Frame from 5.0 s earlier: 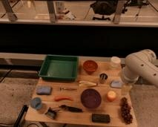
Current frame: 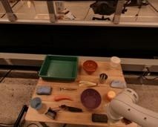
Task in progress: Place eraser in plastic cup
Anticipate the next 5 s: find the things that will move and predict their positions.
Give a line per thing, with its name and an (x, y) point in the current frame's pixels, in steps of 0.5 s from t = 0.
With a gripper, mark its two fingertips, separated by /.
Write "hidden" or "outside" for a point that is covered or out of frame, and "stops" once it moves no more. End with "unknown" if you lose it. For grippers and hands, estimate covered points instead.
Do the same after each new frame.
robot's right gripper: outside/(103, 105) outside/(102, 107) (106, 126)/(101, 105) (105, 126)/(100, 106) (105, 126)/(101, 106) (106, 126)/(101, 106) outside/(101, 107) outside/(102, 107) (106, 125)/(103, 111) (105, 119)/(104, 116) (105, 116)/(105, 114)

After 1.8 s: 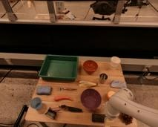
black rectangular eraser: (101, 118) (101, 118) (101, 118) (101, 118) (100, 118) (101, 119) (101, 120) (100, 116) (97, 111) (83, 109) (79, 109)
robot's right gripper: (105, 125)/(100, 105) (106, 126)/(101, 106) outside/(101, 107) outside/(102, 107) outside/(102, 108) (105, 121)/(103, 114) (105, 117)/(105, 116) (105, 113)/(104, 112) (102, 108)/(102, 107) (88, 106)/(87, 104) (73, 105)/(72, 104)

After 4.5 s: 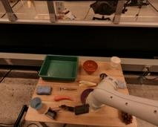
black rectangular eraser: (83, 109) (79, 109) (75, 108) (71, 107) (67, 107) (63, 106) (59, 106) (55, 105) (53, 105) (52, 104) (50, 104)
robot's right gripper: (88, 106)/(87, 104) (73, 105)/(72, 104) (62, 106)/(60, 101) (62, 103)/(61, 100) (61, 102)/(59, 98) (59, 102)/(57, 98) (60, 103)/(57, 97) (59, 102)/(57, 97) (58, 102)/(56, 98) (56, 101)/(55, 98) (54, 99)/(53, 98)

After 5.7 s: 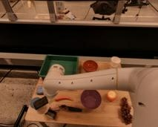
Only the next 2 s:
black rectangular eraser: (41, 103) (37, 103) (36, 102) (34, 102) (32, 103)
robot's right gripper: (45, 98)/(45, 97) (41, 98)/(40, 97) (39, 97)/(38, 96) (37, 97)/(36, 96) (35, 98)/(34, 97)

